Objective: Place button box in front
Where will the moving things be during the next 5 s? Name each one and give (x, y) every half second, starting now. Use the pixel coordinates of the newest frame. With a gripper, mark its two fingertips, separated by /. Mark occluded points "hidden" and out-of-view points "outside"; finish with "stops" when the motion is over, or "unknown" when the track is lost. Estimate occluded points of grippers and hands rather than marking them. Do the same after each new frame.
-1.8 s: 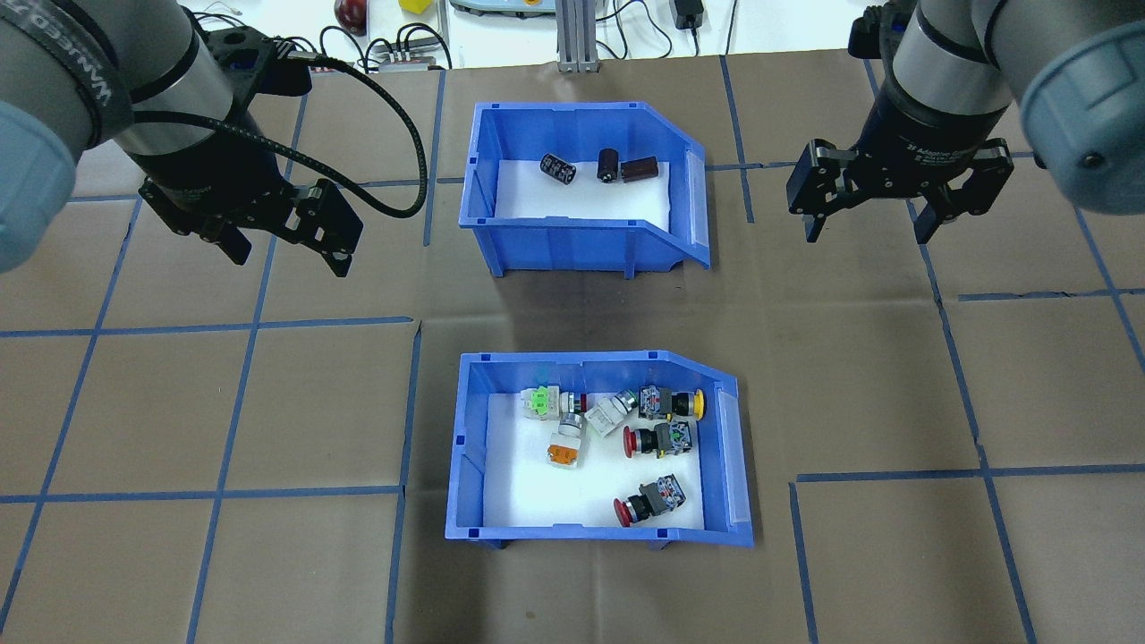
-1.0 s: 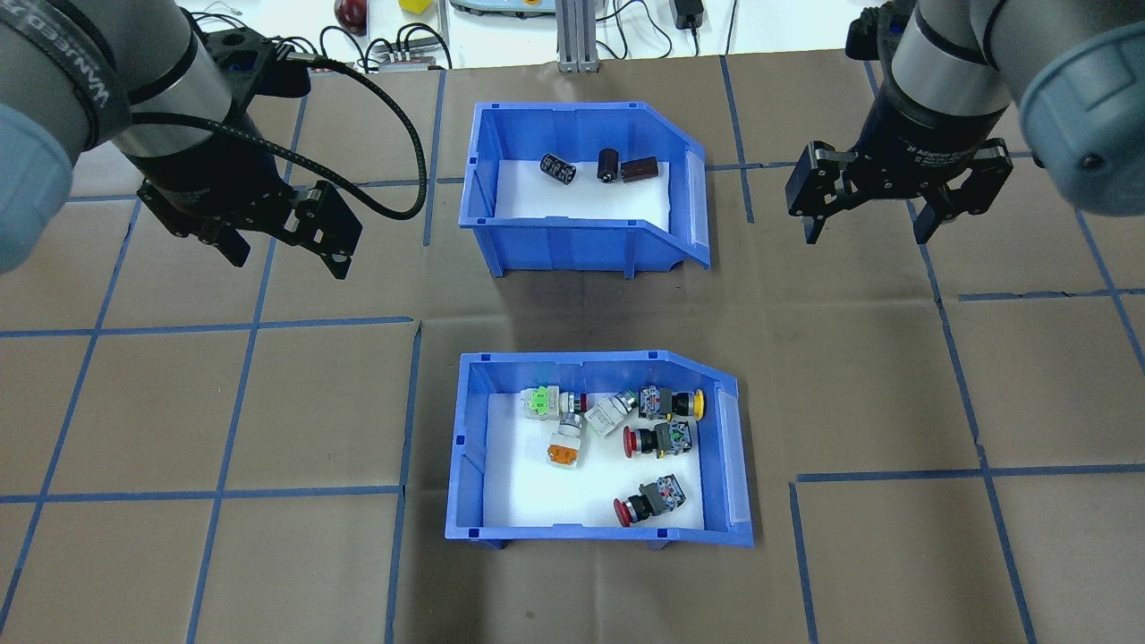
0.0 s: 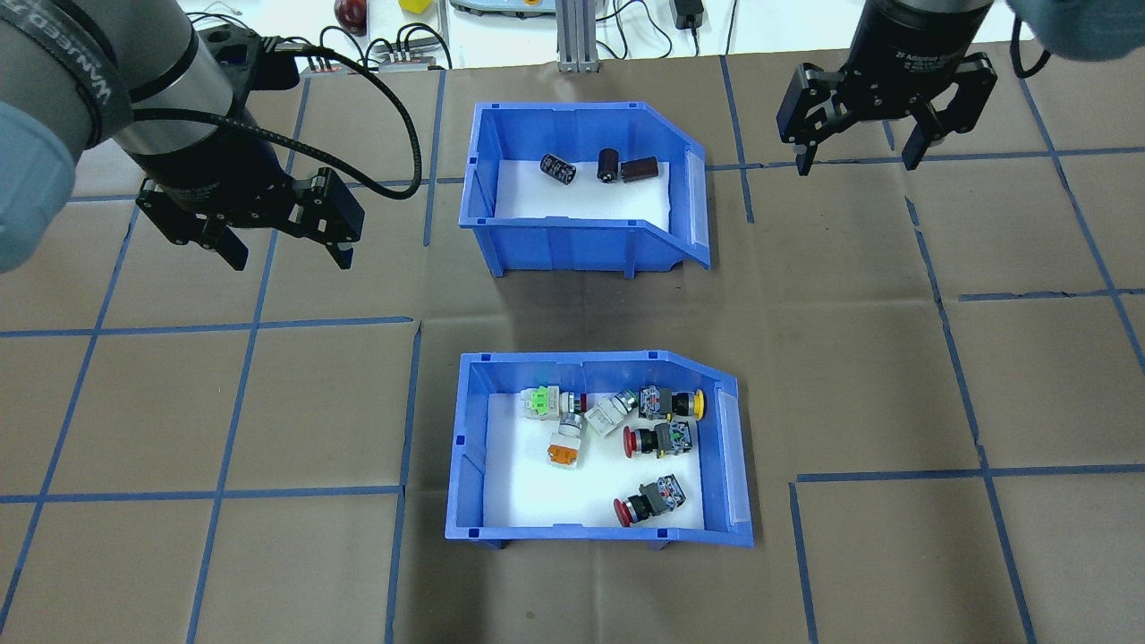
robot's left gripper: (248, 260)/(344, 259) (260, 304)/(355, 267) (333, 425)/(398, 350) (446, 554)/(476, 462) (516, 569)/(528, 476) (549, 575)/(560, 485) (549, 589)/(560, 502) (560, 573)/(567, 494) (568, 567)/(572, 509) (571, 556)/(572, 543) (587, 552)/(587, 552)
robot's right gripper: (805, 168)/(904, 162) (778, 136)/(862, 108) (707, 141)/(757, 91) (657, 158)/(668, 100) (612, 159)/(611, 101) (577, 168)/(574, 112) (544, 200)/(548, 144) (536, 236)/(540, 182) (549, 267)/(552, 214) (554, 256)/(555, 237) (556, 236)/(556, 232)

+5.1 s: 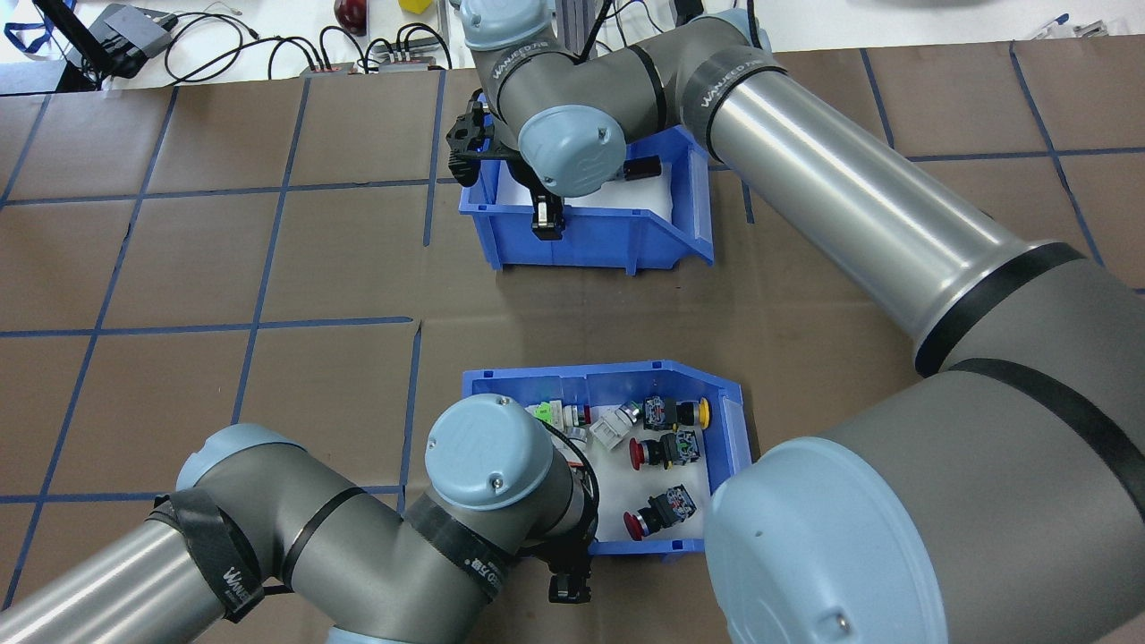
blue bin with push buttons: (607, 460) (602, 450) (560, 386) (549, 268) (590, 185) (612, 173) (612, 177) (611, 184) stops
blue bin with dark capacitors: (587, 181) (674, 125) (821, 101) (922, 140) (956, 199) (959, 229) (951, 268) (932, 307) (901, 339) (850, 358) (799, 377)
robot's left gripper: (588, 552)/(588, 552) (578, 540)/(578, 540) (532, 470)/(532, 470) (529, 336)/(529, 336) (586, 246)/(586, 246) (605, 228)/(605, 228) (603, 234)/(603, 233) (599, 256)/(598, 226) (584, 254)/(582, 210) (538, 241)/(543, 176) (397, 242)/(448, 179)
robot's right gripper: (559, 227)/(559, 224) (638, 168)/(638, 164) (795, 149)/(794, 146) (915, 193)/(914, 190) (949, 261)/(948, 256) (953, 290)/(952, 286) (947, 339)/(946, 333) (933, 390)/(932, 384) (873, 422)/(873, 416) (820, 444)/(821, 438) (767, 469)/(767, 462)

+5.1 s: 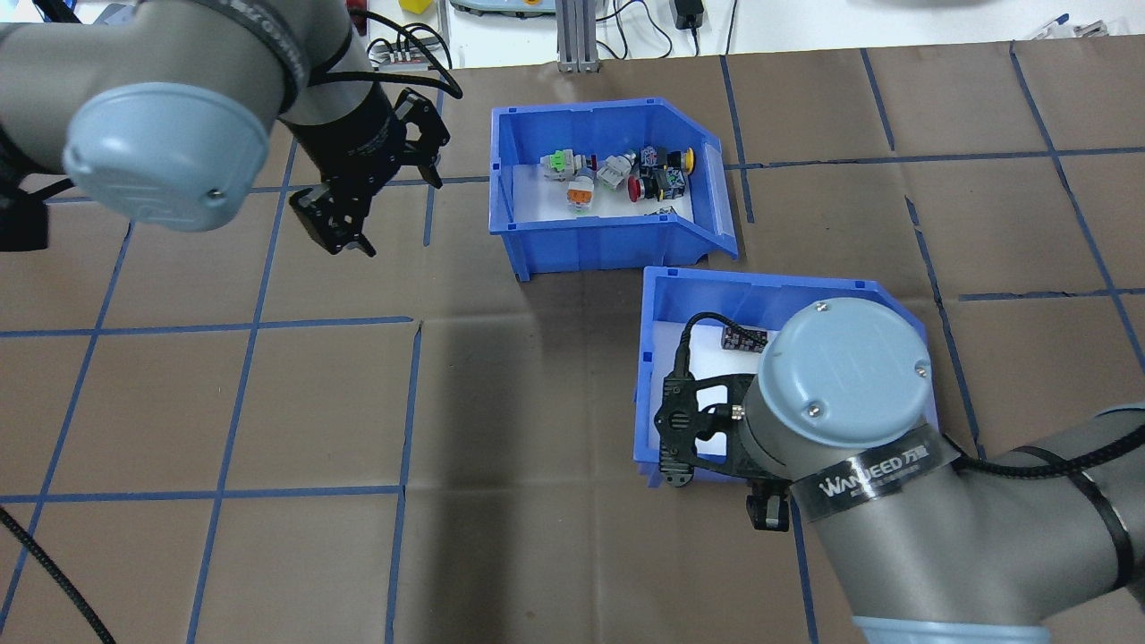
blue bin with dark capacitors: (789, 381) (704, 403) (671, 421) (672, 427) (666, 435) stops
robot's left gripper: (368, 247)/(431, 187) (281, 259)/(378, 246) (267, 321)/(362, 335) (237, 340)/(333, 351) (219, 315)/(314, 325) (228, 312)/(321, 321) stops
robot's right gripper: (754, 474)/(754, 467) (673, 498)/(673, 491) (650, 514)/(649, 506) (648, 519)/(648, 508) (640, 560)/(637, 473) (648, 519)/(649, 424) (755, 431)/(777, 336) (854, 330)/(919, 260) (847, 234)/(950, 214) (817, 187)/(918, 191) (811, 194)/(908, 198)

